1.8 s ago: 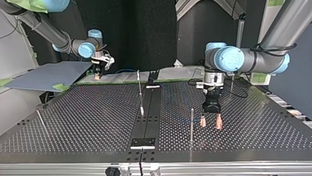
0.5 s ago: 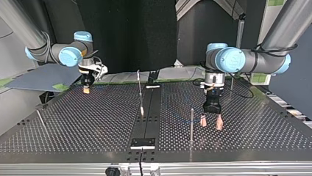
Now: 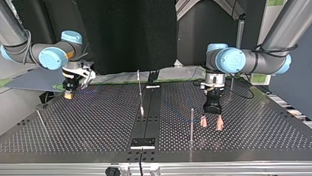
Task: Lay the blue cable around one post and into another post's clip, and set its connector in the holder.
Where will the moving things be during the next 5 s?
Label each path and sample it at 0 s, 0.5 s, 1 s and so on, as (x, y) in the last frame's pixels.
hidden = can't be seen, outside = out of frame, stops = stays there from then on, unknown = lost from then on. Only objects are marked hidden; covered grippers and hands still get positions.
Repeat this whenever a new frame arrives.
blue cable with connector: (155, 93) (149, 90) (147, 89) (147, 89) (147, 89) (145, 89) stops
robot's right gripper: (71, 93) (47, 95) (37, 94) (43, 95) (42, 97) (33, 94) (40, 95) (39, 96) (35, 99) (35, 101) (38, 100)

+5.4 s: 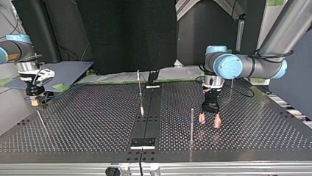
robot's left gripper: (209, 118) (209, 118) (209, 118) (209, 118) (210, 119) (210, 118) (210, 119) (210, 119) (209, 120) (206, 117) (204, 112)

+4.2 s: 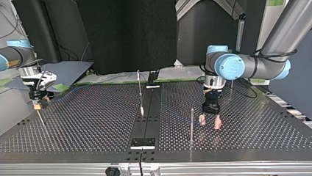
robot's left gripper: (209, 119) (206, 115) (206, 113) (210, 108) (220, 105) (231, 111) (211, 111) (197, 107) (202, 105) (204, 96) (208, 90)

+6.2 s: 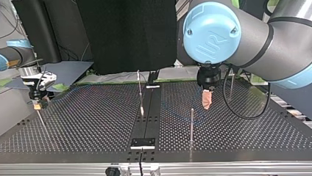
robot's left gripper: (209, 90) (209, 90) (206, 86) (194, 82) (178, 75) (174, 67) (176, 60) (178, 53) (179, 45) (182, 35) (184, 30)

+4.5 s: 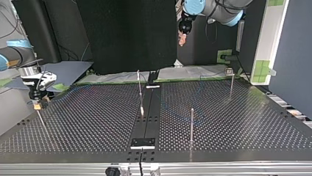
robot's left gripper: (182, 35) (184, 30) (181, 37) (183, 43) (184, 48) (187, 53) (193, 50) stops

